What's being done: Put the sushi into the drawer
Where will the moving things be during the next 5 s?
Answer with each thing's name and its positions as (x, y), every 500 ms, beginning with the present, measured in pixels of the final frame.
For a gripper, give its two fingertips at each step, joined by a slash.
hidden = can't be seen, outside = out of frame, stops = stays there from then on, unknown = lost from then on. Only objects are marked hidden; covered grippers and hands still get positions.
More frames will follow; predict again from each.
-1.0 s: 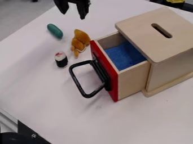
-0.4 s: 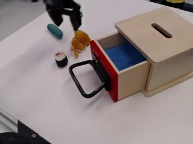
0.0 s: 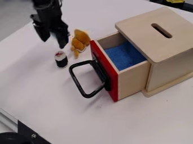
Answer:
sushi roll: (61, 60) (61, 60) (60, 59) (58, 58) (54, 54) (63, 39) (85, 23) (111, 39) (124, 51) (124, 60) (123, 61)
black gripper: (45, 42)/(62, 49) (43, 52)/(60, 59) (46, 57)/(60, 63) (47, 60)/(57, 64) (45, 57)/(53, 60) (54, 42)/(62, 47) (74, 25)/(83, 31) (100, 40)/(108, 47) (114, 52)/(121, 58) (115, 60)/(122, 67) (114, 60)/(121, 69)

